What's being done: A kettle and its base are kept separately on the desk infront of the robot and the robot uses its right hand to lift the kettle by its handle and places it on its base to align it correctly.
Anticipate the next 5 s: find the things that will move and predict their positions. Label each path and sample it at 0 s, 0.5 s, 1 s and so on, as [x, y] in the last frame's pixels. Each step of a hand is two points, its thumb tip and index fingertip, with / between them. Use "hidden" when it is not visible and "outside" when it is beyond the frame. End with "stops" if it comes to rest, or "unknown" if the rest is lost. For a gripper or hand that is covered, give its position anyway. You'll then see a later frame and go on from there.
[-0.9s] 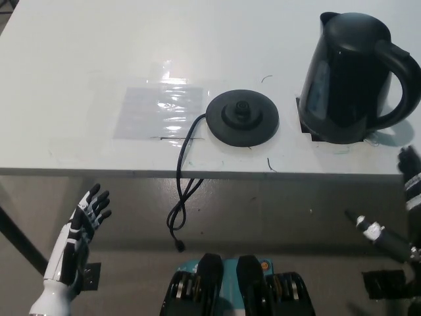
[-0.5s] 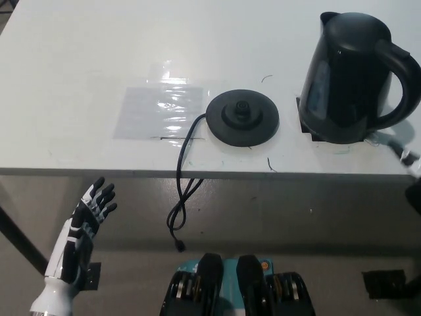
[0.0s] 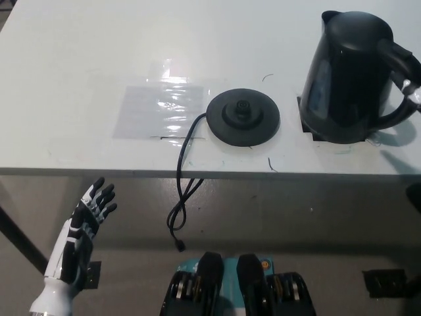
black electric kettle: [354, 78] [354, 78] [354, 78] [354, 78] [354, 78] [370, 82] [379, 82] [379, 51] [350, 22] [285, 27] [249, 36]
right robot hand: [392, 74]/[420, 26] [379, 80]/[420, 33] [370, 86]/[420, 38] [365, 99]/[410, 43] [382, 95]/[399, 50] [412, 78]/[417, 49] [420, 77]/[420, 49] [420, 49]/[420, 16] [395, 19]/[403, 2] [332, 14]/[344, 0] [293, 14]/[306, 0]

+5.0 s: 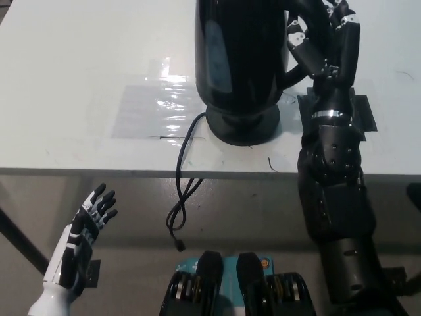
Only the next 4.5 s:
black electric kettle: [249, 36] [249, 59] [249, 66] [249, 70] [250, 73] stops
right robot hand: [293, 14]/[306, 0] [285, 34]/[299, 8] [282, 40]/[293, 16] [286, 49]/[296, 26] [286, 62]/[310, 28] [280, 67]/[325, 15] [284, 43]/[326, 0] [340, 64]/[397, 0] [365, 172]/[419, 110] [349, 222]/[405, 159]

